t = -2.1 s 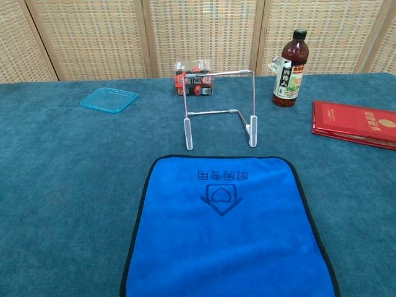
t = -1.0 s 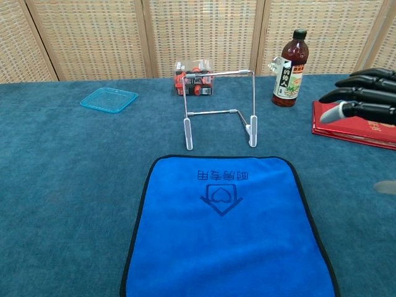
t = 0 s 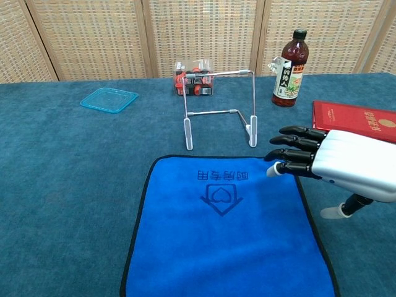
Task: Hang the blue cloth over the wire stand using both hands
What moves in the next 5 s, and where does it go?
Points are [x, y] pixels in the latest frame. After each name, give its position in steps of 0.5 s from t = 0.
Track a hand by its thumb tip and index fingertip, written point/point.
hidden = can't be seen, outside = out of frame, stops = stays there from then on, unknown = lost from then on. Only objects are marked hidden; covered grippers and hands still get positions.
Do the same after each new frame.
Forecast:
left robot hand: outside outside outside outside outside outside [24, 178]/[71, 126] [62, 186]/[106, 148] [106, 203]/[148, 180] [126, 216]/[166, 196] [137, 219]/[173, 202]
right robot hand: [322, 214]/[268, 174] [320, 216]/[267, 180] [307, 218]/[253, 186] [288, 209]/[241, 171] [280, 201]/[246, 173] [272, 191]/[260, 186] [271, 189]/[265, 188] [270, 186]/[265, 185] [270, 185]/[265, 183] [272, 182]/[267, 181] [272, 180]/[267, 179]

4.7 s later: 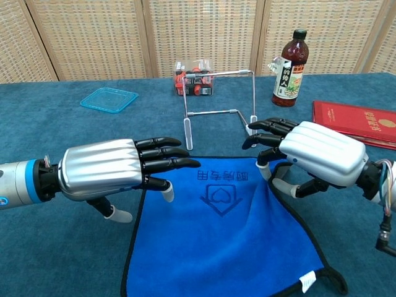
blue cloth with black trim: [223, 226] [223, 226] [224, 225] [225, 223] [222, 212] [218, 176] [214, 142] [215, 115] [216, 90] [220, 74] [213, 65]
left robot hand: [131, 219]/[170, 200] [142, 218]/[175, 203] [153, 213]/[175, 205] [163, 195]/[170, 196] [163, 165]/[172, 163] [165, 135]/[174, 131] [169, 98]/[179, 93] [178, 64]/[189, 60] [188, 32]/[199, 29] [195, 19]/[204, 16] [187, 15]/[195, 10]
right robot hand: [273, 181]/[268, 179] [271, 180]/[266, 179] [271, 180]/[265, 178] [271, 175]/[266, 173] [270, 160]/[264, 157] [269, 120]/[265, 117] [270, 83]/[265, 79] [266, 52]/[261, 49] [260, 22]/[256, 19] [255, 5]/[251, 3] [246, 5]/[242, 1]

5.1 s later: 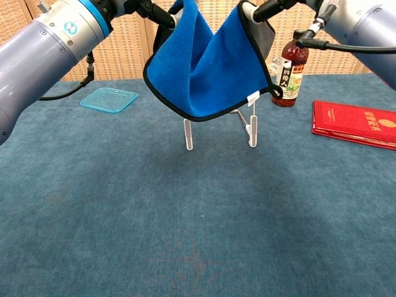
blue cloth with black trim: [210, 63] [212, 45] [209, 30] [205, 29] [203, 58] [202, 82] [202, 93] [202, 97] [203, 98] [206, 98] [208, 100]
left robot hand: [184, 15]/[193, 9] [190, 4]/[199, 2] [183, 0]/[192, 0] [174, 0]/[182, 0] [167, 20]/[174, 15] [161, 47]/[168, 39] [162, 65]/[168, 58] [163, 74]/[169, 66] [161, 76]/[167, 68] [158, 78]/[164, 69] [155, 82]/[165, 53]
right robot hand: [244, 6]/[239, 2] [240, 2]/[235, 1] [237, 0]/[233, 0] [237, 0]/[234, 0] [242, 16]/[240, 13] [244, 40]/[243, 36] [245, 55]/[244, 51] [247, 59]/[246, 56] [252, 58]/[251, 55] [261, 58]/[260, 55] [266, 66]/[266, 45]

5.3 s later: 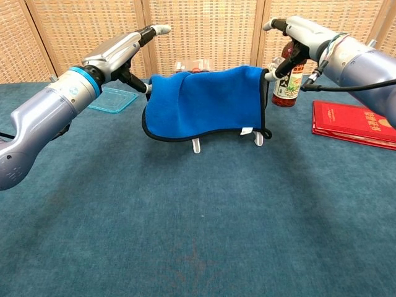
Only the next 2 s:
left robot hand: [155, 89]/[170, 29] [147, 90]/[154, 23] [112, 89]/[119, 17] [51, 88]/[55, 8] outside
right robot hand: [265, 77]/[264, 28] [273, 75]/[275, 25] [315, 79]/[312, 23] [351, 87]/[343, 20] outside

